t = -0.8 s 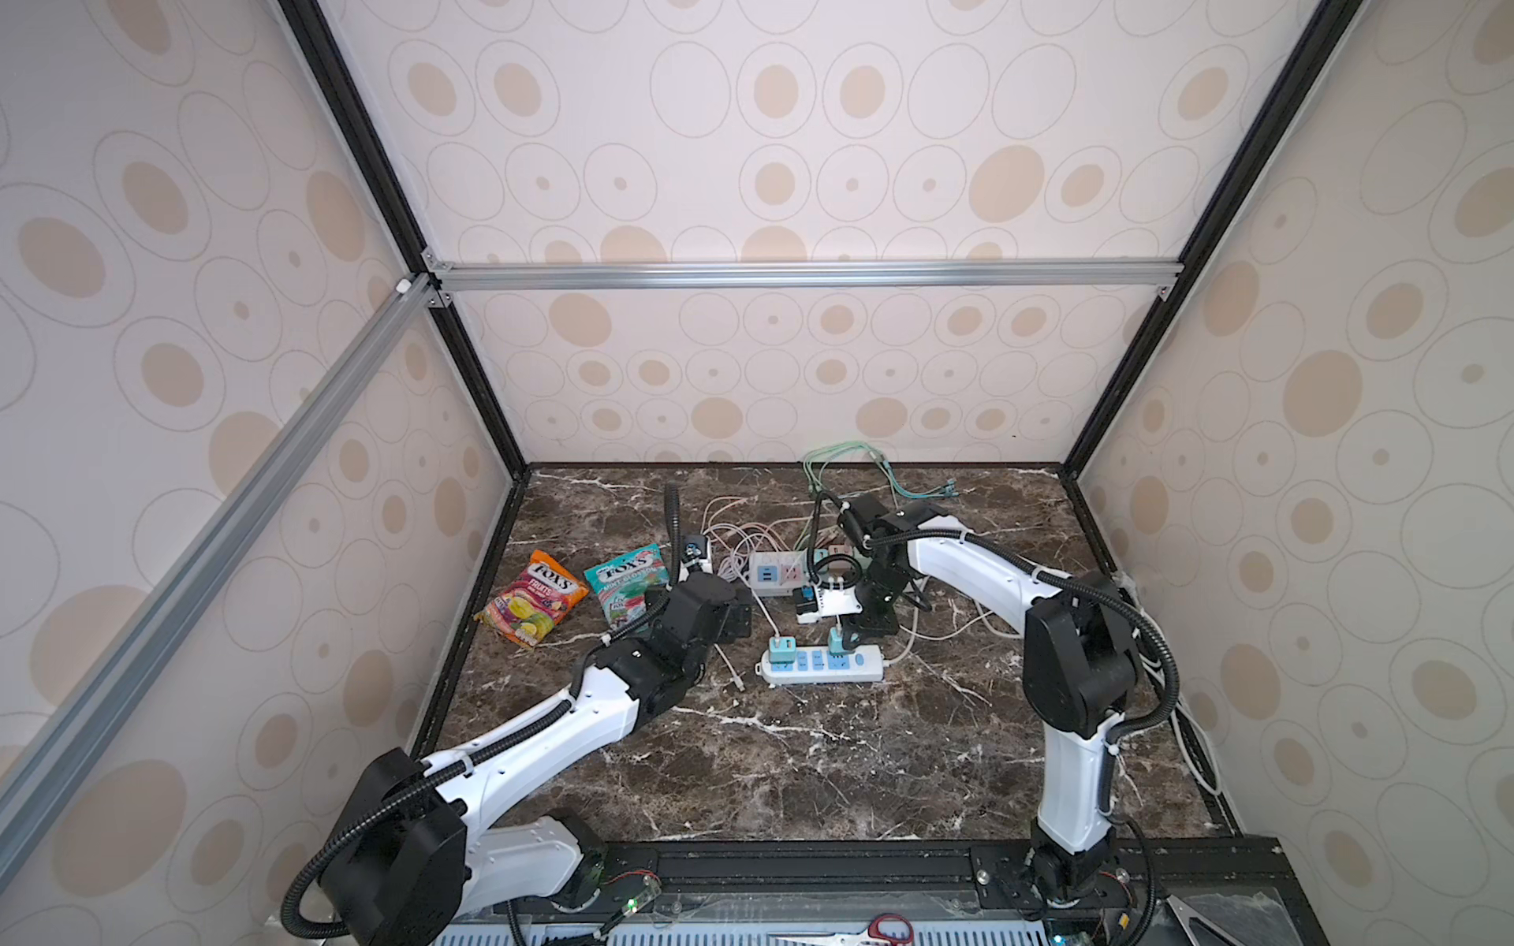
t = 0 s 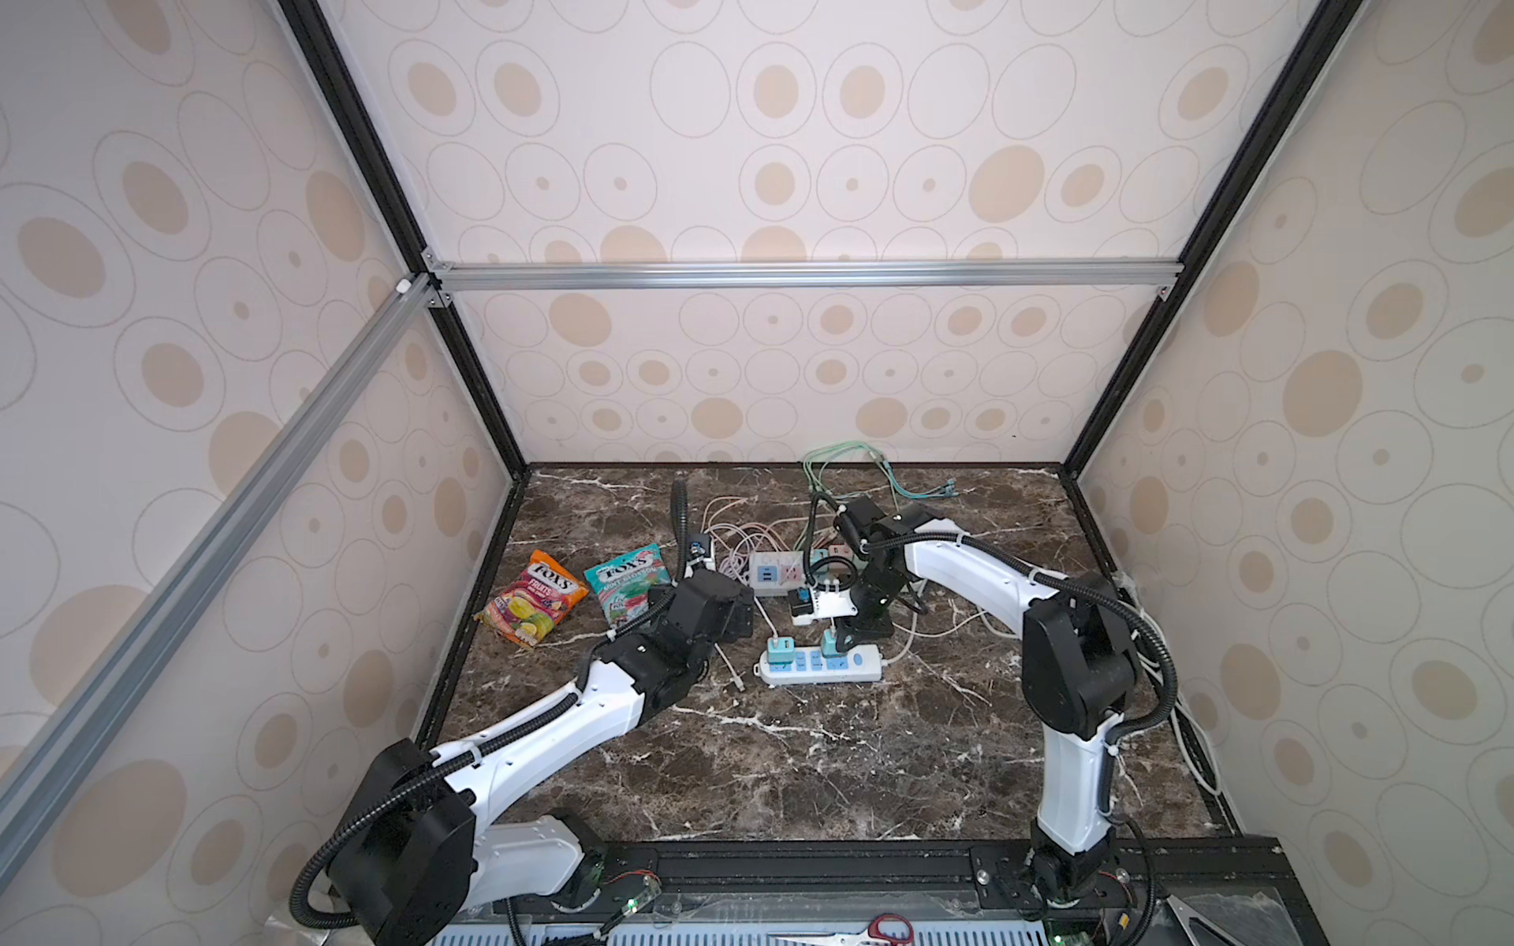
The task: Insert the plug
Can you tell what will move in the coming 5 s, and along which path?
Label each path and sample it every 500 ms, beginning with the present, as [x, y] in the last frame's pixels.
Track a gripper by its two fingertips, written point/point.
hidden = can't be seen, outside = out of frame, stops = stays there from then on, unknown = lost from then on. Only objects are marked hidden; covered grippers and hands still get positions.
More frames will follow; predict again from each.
robot's left gripper: [676, 587]/[739, 588] [675, 589]/[737, 591] [676, 590]/[738, 591] [676, 592]/[738, 594] [677, 591]/[738, 592] [678, 594]/[739, 596] [680, 591]/[741, 594] [677, 587]/[738, 587] [662, 588]/[725, 585] [611, 589]/[672, 573] [516, 642]/[574, 603]
robot's right gripper: [836, 646]/[834, 634] [837, 644]/[834, 633] [840, 643]/[837, 632] [840, 647]/[837, 636] [840, 652]/[837, 641] [840, 657]/[838, 645] [841, 659]/[840, 646] [838, 665]/[837, 645] [855, 694]/[851, 638] [892, 673]/[898, 613] [1000, 560]/[1065, 561]

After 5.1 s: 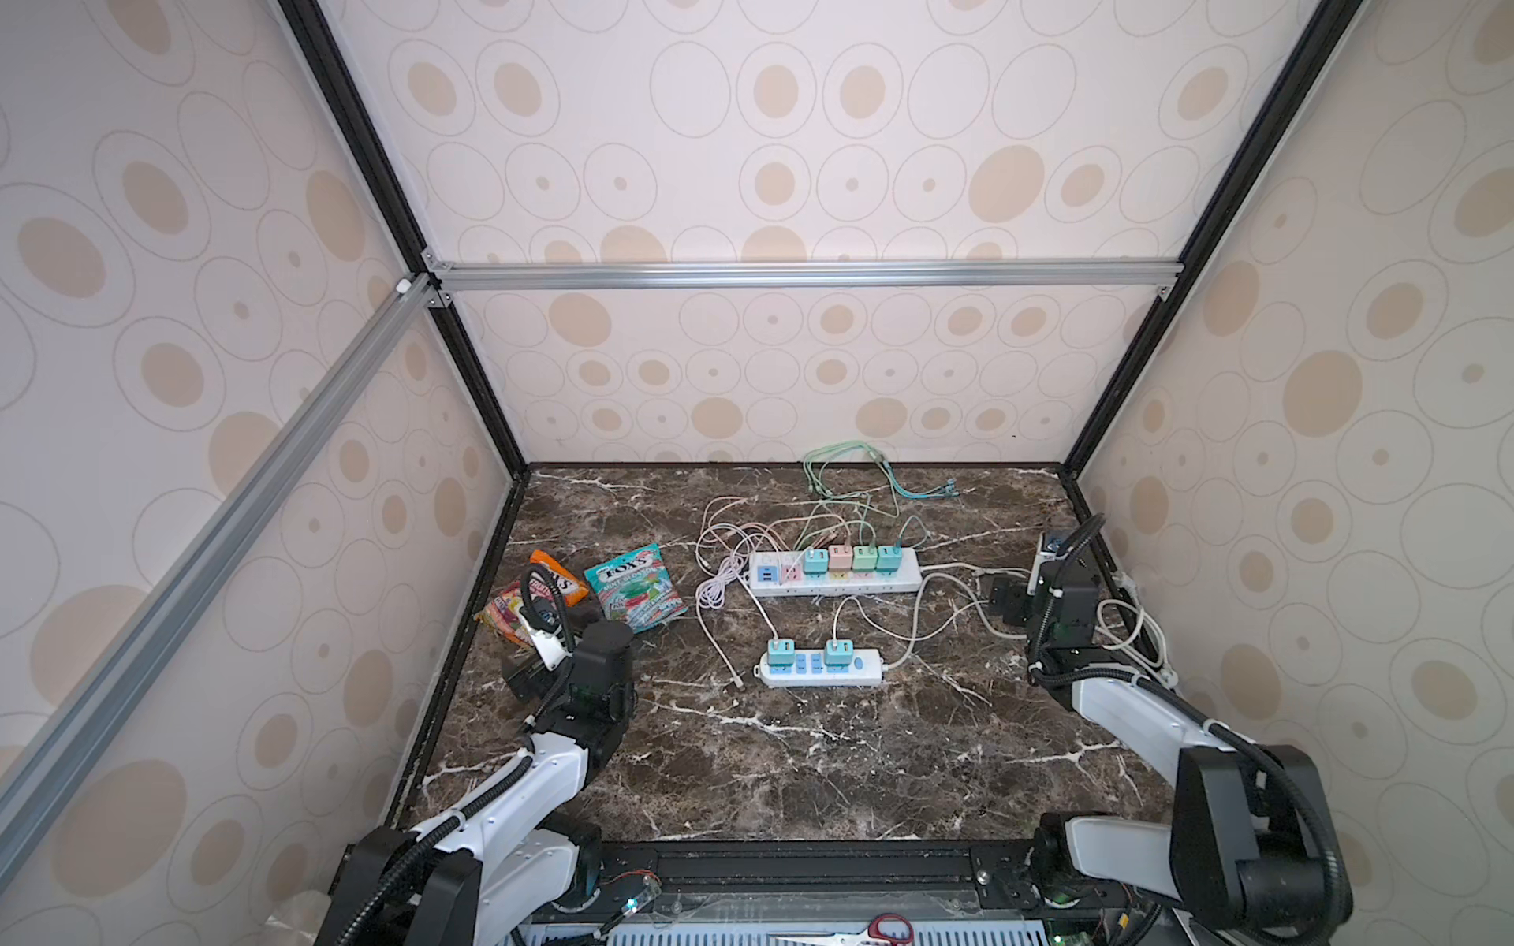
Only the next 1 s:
robot's left gripper: [502, 653]/[558, 611] [537, 621]/[596, 602] [559, 607]/[619, 598]
robot's right gripper: [1009, 574]/[1072, 583] [978, 598]/[1035, 604] [966, 590]/[1023, 591]

